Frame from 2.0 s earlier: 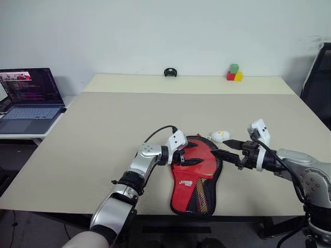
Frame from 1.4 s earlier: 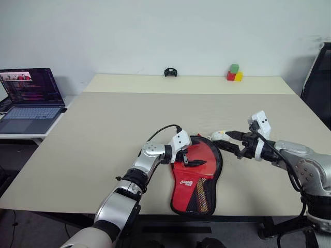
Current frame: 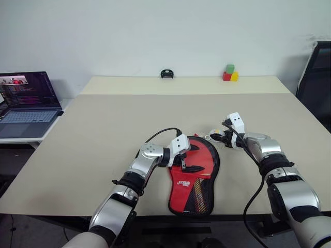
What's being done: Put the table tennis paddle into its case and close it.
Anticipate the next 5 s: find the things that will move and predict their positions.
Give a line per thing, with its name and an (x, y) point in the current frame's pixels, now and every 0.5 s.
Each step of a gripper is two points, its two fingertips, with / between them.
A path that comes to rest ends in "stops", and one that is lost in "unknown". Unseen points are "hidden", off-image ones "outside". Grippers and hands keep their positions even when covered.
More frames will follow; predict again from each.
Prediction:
red and black paddle case: (193, 175) (194, 176) (197, 178) (200, 184) (201, 187) (202, 189) (202, 189) (199, 188) (200, 187) (198, 184) (195, 176)
white plush zipper charm: (217, 136) (227, 142) (245, 173) (249, 216) (237, 226) (222, 232) (215, 234) (216, 236) (216, 234) (217, 232) (224, 223)
left gripper: (200, 148)/(205, 168) (200, 150)/(206, 169) (202, 153)/(207, 172) (206, 157)/(212, 176) (209, 158)/(214, 177) (210, 158)/(215, 178) (209, 157)/(215, 177) (188, 155)/(191, 176) (173, 149)/(177, 169) stops
right gripper: (212, 134)/(209, 136) (222, 141)/(220, 142) (240, 169)/(236, 174) (244, 211)/(239, 221) (240, 218)/(237, 234) (234, 220)/(233, 243) (236, 167)/(231, 183) (228, 146)/(218, 155) (225, 151)/(217, 157) (222, 152)/(219, 155) (215, 141)/(211, 144)

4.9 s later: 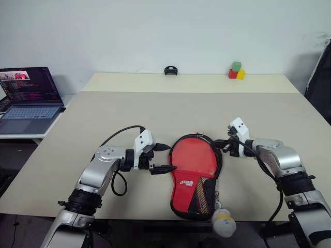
red and black paddle case: (195, 176) (195, 176) (197, 176) (199, 176) (200, 176) (201, 176) stops
white plush zipper charm: (224, 223) (224, 222) (225, 222) (226, 222) (227, 221) (228, 220) (229, 220) (232, 217) (245, 196) (246, 180) (245, 197)
left gripper: (171, 148)/(177, 167) (171, 148)/(177, 168) (179, 146)/(184, 165) (187, 144)/(192, 162) (193, 146)/(197, 165) (197, 149)/(201, 167) (198, 150)/(202, 168) (199, 150)/(202, 169) (200, 152)/(202, 172) (201, 154)/(202, 173) (203, 157)/(203, 176)
right gripper: (215, 141)/(212, 144) (214, 141)/(211, 144) (218, 138)/(212, 145) (222, 136)/(213, 146) (226, 163)/(216, 177) (228, 198)/(216, 217) (227, 204)/(215, 225) (228, 205)/(220, 218) (239, 187)/(234, 196) (240, 170)/(234, 179) (240, 186)/(234, 197)

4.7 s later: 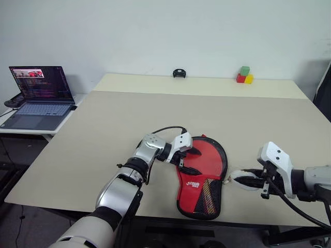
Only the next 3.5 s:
white plush zipper charm: (245, 179) (246, 208) (244, 235) (228, 246) (219, 243) (219, 237) (217, 235) (216, 228)
left gripper: (202, 154)/(202, 174) (204, 159)/(204, 178) (207, 162)/(205, 182) (208, 164)/(206, 183) (210, 164)/(208, 184) (208, 162)/(207, 182) (202, 159)/(202, 179) (178, 136)/(184, 156)
right gripper: (240, 170)/(233, 179) (239, 197)/(234, 209) (237, 223)/(233, 237) (224, 236)/(222, 247) (214, 228)/(211, 247) (219, 196)/(212, 223) (232, 145)/(222, 161) (235, 132)/(224, 144)

